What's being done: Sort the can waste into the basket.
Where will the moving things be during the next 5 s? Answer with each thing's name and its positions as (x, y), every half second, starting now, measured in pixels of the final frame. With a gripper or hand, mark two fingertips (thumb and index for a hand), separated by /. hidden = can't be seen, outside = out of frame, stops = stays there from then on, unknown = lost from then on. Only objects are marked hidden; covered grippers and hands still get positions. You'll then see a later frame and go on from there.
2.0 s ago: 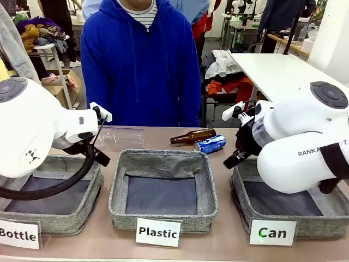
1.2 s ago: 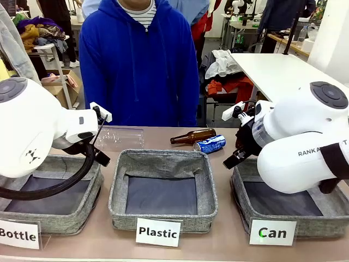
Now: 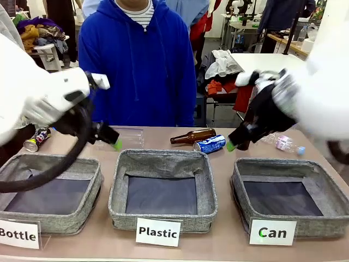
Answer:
brown glass bottle: (195, 136) (195, 136) (195, 136) (195, 136) (193, 134) (187, 125) (165, 104) (137, 93) (104, 105) (66, 137) (68, 174)
hand on the left: outside outside outside outside outside outside (133, 99)/(132, 110) (141, 86)/(142, 102) (114, 99)/(106, 107) (80, 131)/(57, 133) (83, 170)/(56, 175)
hand on the right: outside outside outside (188, 121)/(193, 117) (192, 130)/(197, 130) (190, 127)/(196, 130) (170, 107)/(173, 114) (144, 98)/(145, 106) (145, 102)/(147, 109) (160, 106)/(160, 115) outside
robot's left gripper: (119, 145)/(97, 140) (15, 111)/(13, 125) outside outside outside outside outside outside outside outside outside
robot's right gripper: (253, 140)/(230, 144) (325, 112)/(320, 90) outside outside outside (304, 130)/(286, 116) (254, 140)/(231, 139) (315, 130)/(306, 121) (348, 133)/(342, 120) (266, 131)/(250, 135) (219, 126)/(213, 144)

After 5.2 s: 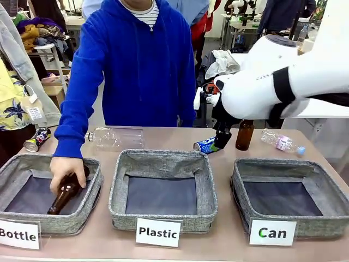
blue Pocari Sweat can: (210, 144) (210, 144) (210, 144) (210, 144) (210, 144) (209, 144) (209, 141) (214, 125) (258, 144) (303, 163) (289, 191)
hand on the left: (83, 186)/(56, 192) (76, 172)/(59, 183) (101, 119)/(99, 127) (117, 112)/(115, 118) outside outside outside outside outside outside outside
hand on the right: outside outside outside outside outside outside outside outside outside (182, 97)/(185, 100) (242, 106)/(250, 104)
robot's left gripper: outside outside outside (8, 144)/(5, 172) (4, 140)/(3, 169) stops
robot's right gripper: (216, 130)/(213, 148) (214, 129)/(211, 147) (211, 131)/(217, 150) (207, 134)/(213, 151) (205, 135)/(211, 152) (205, 143)/(207, 149) (206, 147)/(206, 147) (211, 127)/(212, 131) (251, 146)/(253, 158) (295, 162)/(296, 173) (298, 157)/(299, 174)

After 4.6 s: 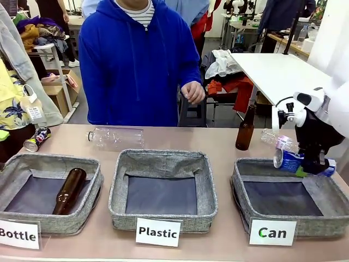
blue Pocari Sweat can: (305, 163) (285, 197) (282, 207) stops
small plastic bottle with blue cap: (282, 142) (282, 142) (282, 142) (281, 142) (270, 97) (235, 101) (201, 104) (192, 161) (179, 190) (169, 188) (168, 188)
hand on the right: (185, 96)/(189, 99) (257, 108)/(266, 105) (272, 142)/(295, 136) (272, 146)/(294, 137) (260, 105)/(277, 88) (224, 107)/(244, 100) (189, 108)/(211, 111) (179, 159)/(203, 169) (181, 172)/(208, 182) (181, 121)/(195, 123) (179, 109)/(182, 111)
robot's left gripper: (5, 139)/(4, 167) (5, 139)/(4, 167) (5, 139)/(4, 167) (6, 139)/(4, 167) (6, 139)/(4, 167) (6, 139)/(4, 167) (6, 139)/(4, 167) (6, 139)/(4, 167) (15, 131)/(5, 156) (26, 114)/outside (29, 119)/(0, 120)
robot's right gripper: (298, 160)/(299, 175) (298, 156)/(299, 175) (299, 153)/(299, 175) (287, 144)/(278, 148) (281, 119)/(278, 100) (279, 123)/(274, 105) stops

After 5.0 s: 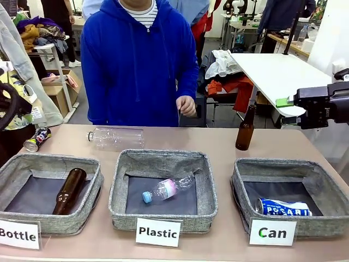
black Pepsi can: (37, 139) (37, 139) (37, 139) (37, 139) (38, 139) (32, 132) (18, 118) (5, 128) hidden hidden hidden
large clear plastic bottle: (116, 138) (116, 138) (116, 138) (116, 138) (116, 138) (116, 138) (116, 138) (116, 138) (126, 136) (143, 133) (157, 135)
hand on the left: outside outside outside outside (122, 102)/(124, 110) (125, 86)/(126, 93) (131, 104)/(127, 115) (128, 126)/(128, 136) (134, 126)/(140, 133) (150, 119)/(159, 126) (161, 112)/(173, 119)
robot's left gripper: (29, 119)/(0, 120) (35, 122)/(8, 122) (48, 137)/(24, 136) (49, 140)/(28, 138) (47, 142)/(31, 140) (42, 139)/(34, 138) (25, 114)/(17, 111) outside outside (27, 139)/(29, 132) outside

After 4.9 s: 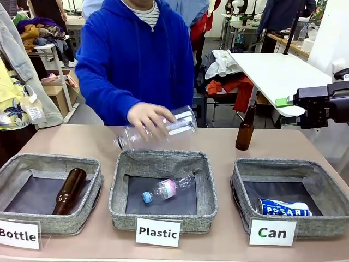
black Pepsi can: hidden hidden hidden (22, 127) (130, 124) (244, 144) (289, 164) (288, 173) (280, 203) (274, 210) (274, 210)
large clear plastic bottle: (157, 130) (158, 156) (158, 183) (159, 204) stops
hand on the left: (162, 114)/(175, 121) (157, 108)/(165, 115) (151, 103)/(154, 109) (142, 100)/(142, 105) (130, 105)/(130, 108) outside outside outside outside outside outside
robot's left gripper: outside outside outside (5, 144)/(7, 135) (127, 127)/(128, 118) (250, 158)/(248, 148) (299, 187)/(293, 177) (296, 180)/(283, 158) (294, 179)/(282, 158) (278, 153)/(264, 131) (171, 69)/(158, 66)
robot's right gripper: (280, 122)/(276, 104) (280, 122)/(276, 104) (280, 122)/(276, 104) (280, 122)/(276, 104) outside/(342, 110) outside outside outside outside outside (274, 114)/(261, 105)

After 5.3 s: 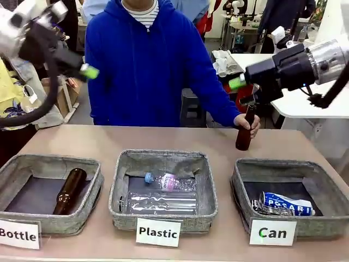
brown glass bottle: (245, 129) (233, 125) (188, 106) (141, 94) (136, 99) (64, 123) (27, 178) (36, 194) (45, 194) stops
hand on the left: outside outside (127, 104)/(128, 108) (141, 99)/(148, 110) (137, 106)/(141, 115) (78, 127)/(56, 133) (42, 181)/(15, 185) (42, 183)/(17, 192) (59, 148)/(46, 156) (112, 85)/(113, 90) outside
hand on the right: (249, 128)/(253, 127) (236, 122)/(239, 122) (184, 100)/(187, 102) (134, 87)/(137, 91) (131, 90)/(137, 97) (166, 110)/(166, 116) (184, 126)/(189, 128) outside outside outside outside
robot's left gripper: (100, 75)/(92, 78) (31, 101)/(39, 114) outside outside outside outside outside outside outside outside/(4, 129) (18, 148)/(30, 159)
robot's right gripper: (241, 103)/(232, 86) (276, 90)/(278, 63) (306, 90)/(309, 64) (301, 91)/(304, 65) stops

